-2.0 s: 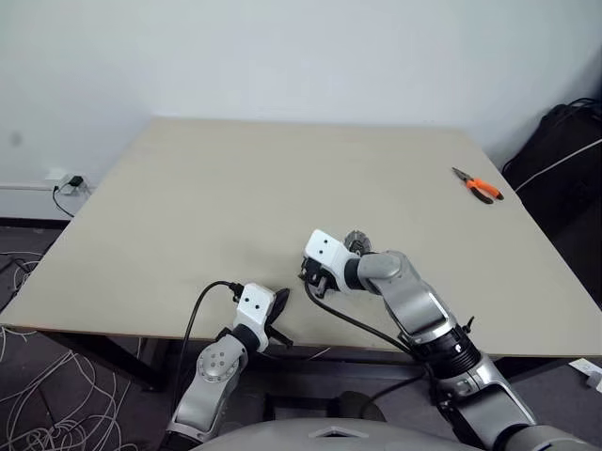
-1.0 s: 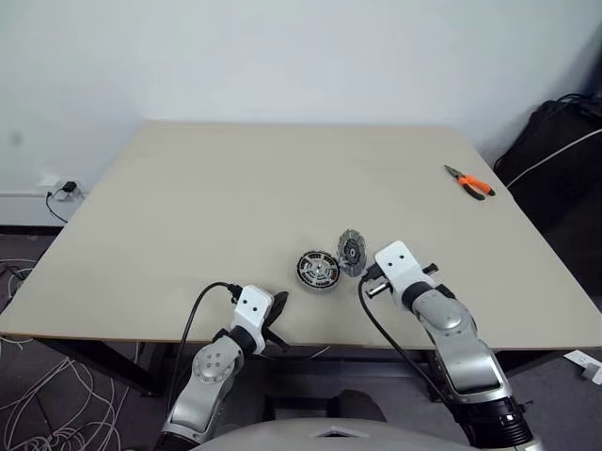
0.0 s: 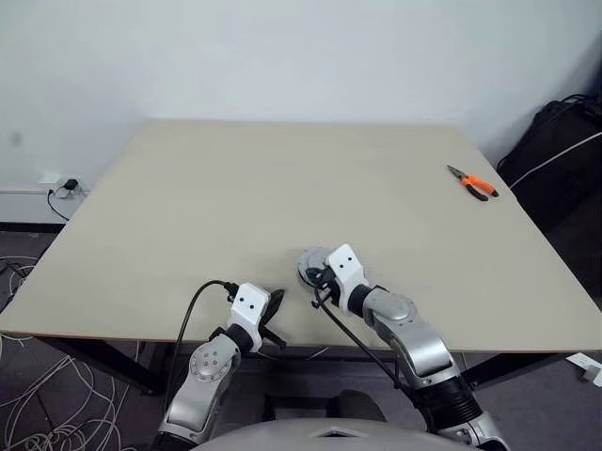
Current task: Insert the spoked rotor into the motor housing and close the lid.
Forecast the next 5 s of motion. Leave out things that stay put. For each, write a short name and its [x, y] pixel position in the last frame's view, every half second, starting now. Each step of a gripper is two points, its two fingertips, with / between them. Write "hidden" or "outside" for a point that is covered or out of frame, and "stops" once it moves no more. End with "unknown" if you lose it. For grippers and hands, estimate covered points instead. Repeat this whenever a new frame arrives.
right gripper: [306, 271]/[309, 268] [309, 260]/[324, 245] [309, 278]/[332, 253] [308, 278]/[330, 255] [308, 277]/[329, 257] [306, 273]/[327, 255] stops

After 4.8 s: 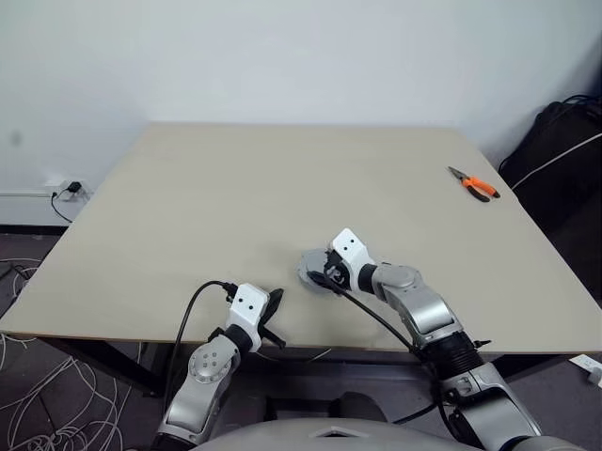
left gripper: [283, 288]/[278, 290] [284, 289]/[279, 291] [284, 289]/[279, 291] [284, 280]/[280, 282] [284, 265]/[280, 266] [284, 250]/[280, 251] [297, 255]/[294, 254] [303, 263]/[300, 261] [307, 259]/[304, 257] [310, 258]/[307, 256] [313, 259]/[310, 257]

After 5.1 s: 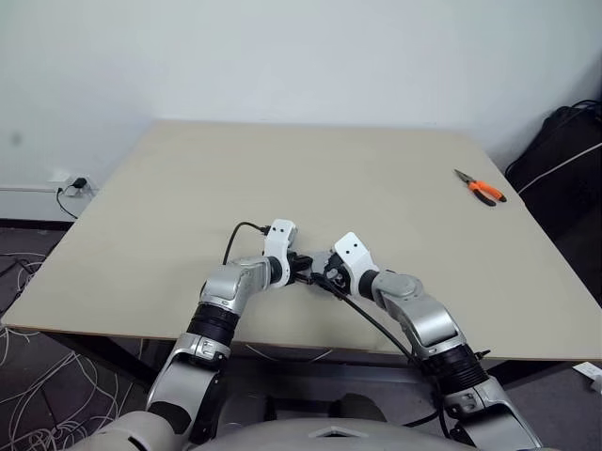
round grey motor housing: [325, 272] [326, 273] [327, 274] [328, 274] [327, 274] [326, 274] [324, 274] [321, 275] [318, 275] [313, 267] [302, 249]
round grey housing lid: [325, 268] [326, 268] [327, 268] [328, 269] [327, 269] [326, 269] [324, 269] [321, 269] [317, 269] [312, 261] [302, 241]
left gripper: [313, 259]/[310, 257] [314, 261]/[311, 259] [314, 262]/[311, 260] [314, 263]/[311, 261] [313, 263]/[310, 261] [311, 262]/[308, 261] [309, 261]/[306, 260] [306, 261]/[303, 260] [286, 253]/[283, 251] [269, 264]/[267, 264] [278, 250]/[277, 257]
right gripper: [311, 273]/[332, 254] [319, 271]/[342, 262] [327, 269]/[353, 270] [335, 269]/[355, 281] [331, 269]/[346, 281] [326, 269]/[336, 281] [324, 273]/[329, 284] [323, 276]/[328, 286] [321, 278]/[326, 287] [320, 272]/[325, 283] [312, 254]/[316, 268]

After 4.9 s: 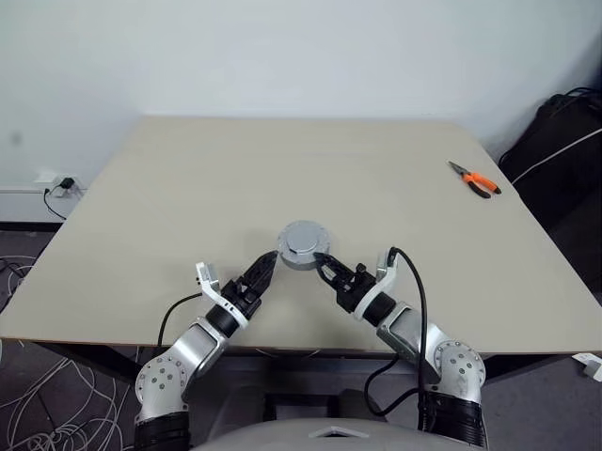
round grey motor housing: [304, 247] [297, 254] [290, 260] [289, 259] [263, 253] [246, 238] [243, 228] [240, 233] stops
round grey housing lid: [304, 240] [297, 247] [290, 254] [289, 252] [263, 247] [246, 233] [243, 223] [240, 227] stops
left gripper: [277, 251]/[277, 256] [280, 248]/[279, 260] [281, 247]/[279, 263] [279, 248]/[277, 263] [254, 243]/[253, 256] [238, 228]/[239, 241] [235, 216]/[236, 229] [233, 218]/[234, 232] [219, 244]/[234, 252] [217, 254]/[250, 261] [221, 253]/[260, 263]
right gripper: [313, 253]/[317, 267] [307, 261]/[312, 275] [301, 267]/[307, 281] [300, 267]/[306, 280] [321, 271]/[343, 275] [333, 279]/[365, 272] [339, 283]/[374, 272] [339, 285]/[373, 274] [337, 286]/[371, 274] [368, 282]/[410, 278] [391, 285]/[437, 286]

